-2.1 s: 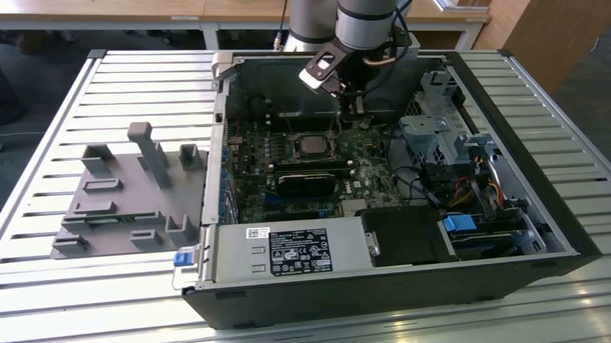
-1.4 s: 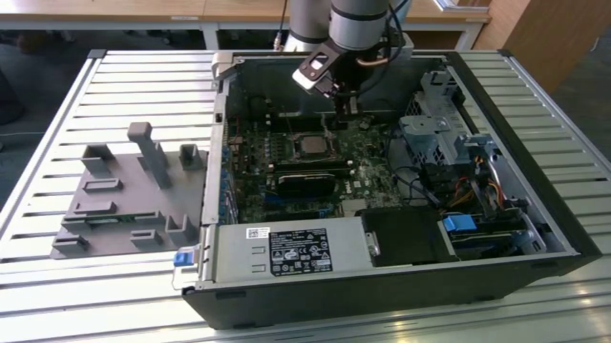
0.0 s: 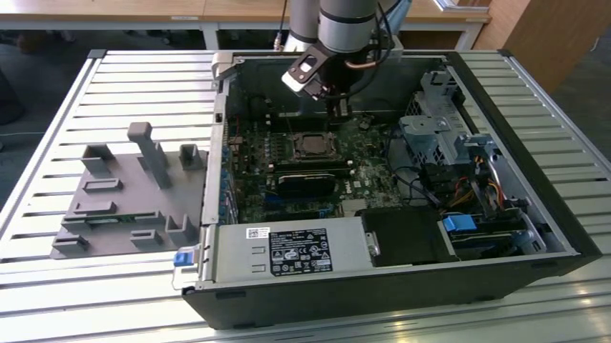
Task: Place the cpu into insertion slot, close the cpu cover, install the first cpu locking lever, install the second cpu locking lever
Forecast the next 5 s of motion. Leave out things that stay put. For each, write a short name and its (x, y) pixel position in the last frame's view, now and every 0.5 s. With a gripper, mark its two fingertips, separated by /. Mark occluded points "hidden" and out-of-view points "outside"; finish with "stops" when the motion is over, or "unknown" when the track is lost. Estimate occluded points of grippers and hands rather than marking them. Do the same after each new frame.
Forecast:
gripper: (331, 137)/(331, 137) (327, 138)/(327, 137) (321, 138)/(321, 137) (318, 138)/(318, 137) (317, 138)/(316, 137) (316, 138)/(316, 137) (316, 136)/(316, 136) (317, 133)/(316, 132) (317, 129)/(317, 128) stops

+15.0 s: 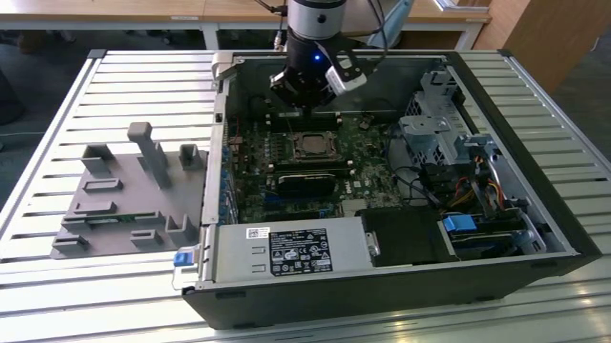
gripper: (305, 128)/(304, 128) (295, 128)/(294, 128) (288, 129)/(287, 129) (282, 129)/(281, 129) (279, 127)/(278, 127) (278, 125)/(277, 125) (278, 123)/(277, 123) (277, 122)/(276, 122) (277, 121)/(276, 121) (278, 121)/(277, 121) (283, 121)/(282, 121)

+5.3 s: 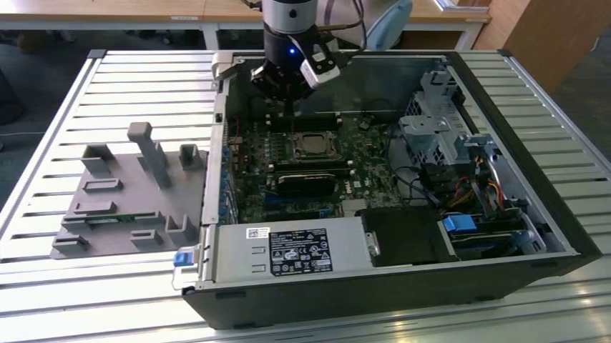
metal CPU locking lever: (292, 123) (300, 125) (307, 126) stops
gripper: (287, 121)/(286, 121) (294, 120)/(293, 120) (301, 120)/(301, 121) (305, 120)/(304, 120) (306, 119)/(305, 119) (306, 121)/(305, 121) (309, 123)/(308, 123) (310, 125)/(309, 125) stops

